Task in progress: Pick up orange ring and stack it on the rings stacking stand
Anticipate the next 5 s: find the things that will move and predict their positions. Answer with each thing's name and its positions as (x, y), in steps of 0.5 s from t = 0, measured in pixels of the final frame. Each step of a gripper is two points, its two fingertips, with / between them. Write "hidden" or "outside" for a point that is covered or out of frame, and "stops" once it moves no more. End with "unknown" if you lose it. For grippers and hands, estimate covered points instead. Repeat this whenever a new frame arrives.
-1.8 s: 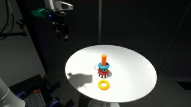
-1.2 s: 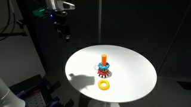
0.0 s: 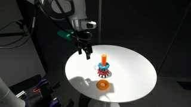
gripper: (88, 59)/(81, 55) (91, 64)/(84, 59) (91, 64)/(84, 59) (93, 66)/(85, 61) (98, 71)/(89, 66) (102, 73)/(93, 68) (104, 75)/(95, 70) (104, 77)/(95, 72) (104, 80)/(95, 74) (104, 82)/(95, 77) (104, 82)/(95, 77)

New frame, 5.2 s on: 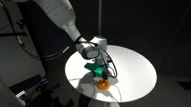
orange ring: (104, 85) (104, 83) (104, 82) (104, 79) (105, 71) (106, 63) (106, 59) (105, 54) (105, 52) (105, 53) (105, 54)
gripper: (104, 82)/(95, 78) (102, 83)/(94, 78) (100, 83)/(97, 81) (102, 79)/(100, 78) (103, 71)/(101, 69) (104, 62)/(102, 61) (104, 56)/(102, 55) (104, 52)/(101, 51) (103, 52)/(101, 52) (103, 54)/(100, 53) (103, 54)/(100, 53)

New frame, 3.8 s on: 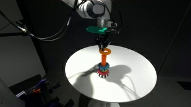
orange ring: (105, 52) (105, 53) (105, 53) (105, 54) (105, 54) (105, 55) (105, 55) (104, 55) (104, 54) (104, 54) (104, 57)

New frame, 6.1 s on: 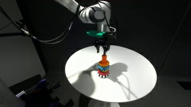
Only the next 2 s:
gripper: (104, 55)/(99, 53) (105, 56)/(97, 52) (103, 56)/(95, 53) (102, 56)/(93, 53) (100, 57)/(92, 53)

